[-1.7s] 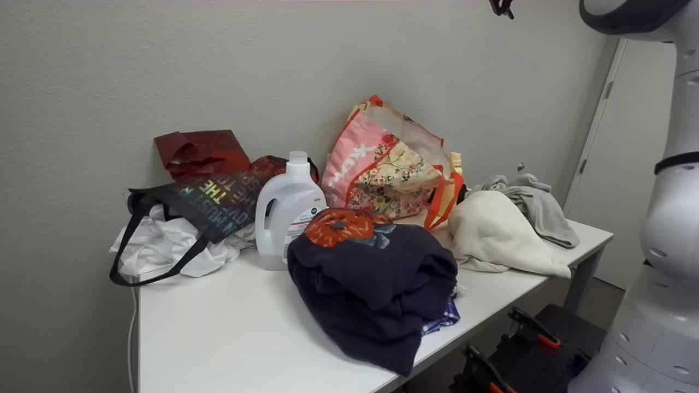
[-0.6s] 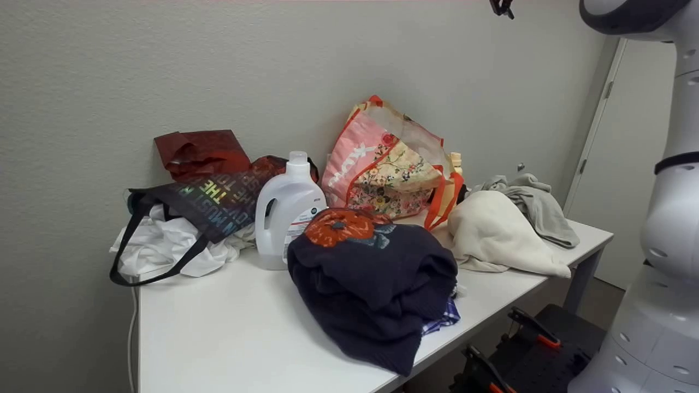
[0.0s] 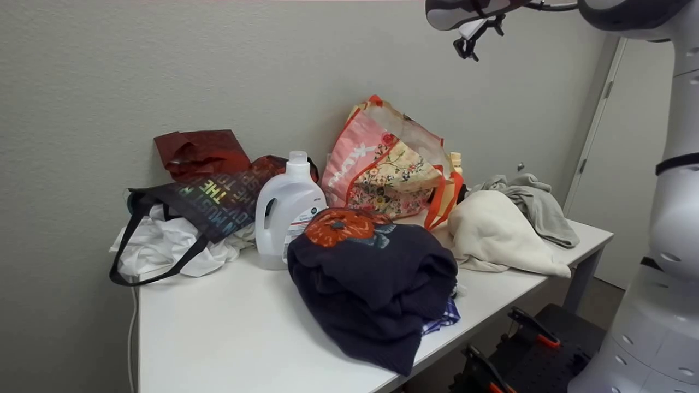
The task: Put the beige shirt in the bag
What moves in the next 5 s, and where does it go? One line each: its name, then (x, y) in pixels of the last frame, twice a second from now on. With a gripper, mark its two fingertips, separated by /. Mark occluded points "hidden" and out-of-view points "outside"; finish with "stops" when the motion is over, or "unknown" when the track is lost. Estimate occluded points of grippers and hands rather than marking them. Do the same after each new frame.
beige shirt: (498, 234) (498, 234) (498, 234) (498, 234) (498, 234) (498, 234) (498, 234) (499, 233) (501, 233) (492, 223) (486, 175)
gripper: (501, 34)/(479, 58) (487, 82)/(468, 105) (472, 121)/(455, 143) (471, 124)/(454, 146) (468, 169)/(452, 190) (470, 205)/(449, 225) (481, 223)/(459, 242) (485, 236)/(470, 249) (480, 239)/(474, 245) (481, 204)/(476, 209) (494, 131)/(487, 137)

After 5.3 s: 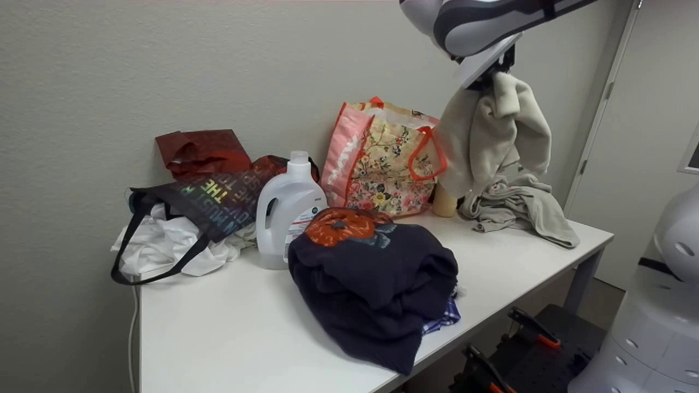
beige shirt: (490, 135) (477, 82) (455, 59) (428, 79) (413, 102) (407, 115) (403, 123) (397, 122) (379, 109) (368, 102) (379, 113)
gripper: (508, 81)/(500, 88) outside/(502, 7) outside/(461, 6) (439, 31)/(433, 37) (420, 52)/(415, 58) (408, 69)/(404, 75) (401, 86)/(396, 91) (396, 89)/(390, 92) (379, 75)/(373, 77) (375, 67)/(369, 67) (397, 81)/(391, 81)

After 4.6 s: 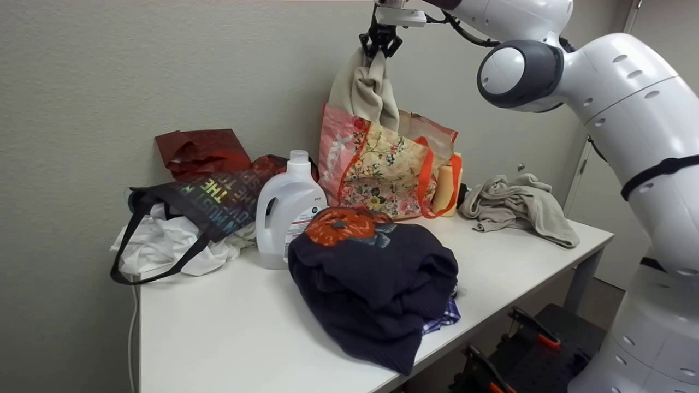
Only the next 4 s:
beige shirt: (366, 100) (382, 116) (398, 131) (391, 142) (396, 145) (399, 146) hidden hidden hidden
gripper: (378, 69)/(372, 69) (402, 84)/(396, 85) (411, 97)/(405, 98) (389, 113)/(384, 115) (394, 117)/(389, 119) (402, 109)/(396, 111) (393, 116)/(384, 118) (397, 104)/(376, 110) (407, 78)/(385, 90)

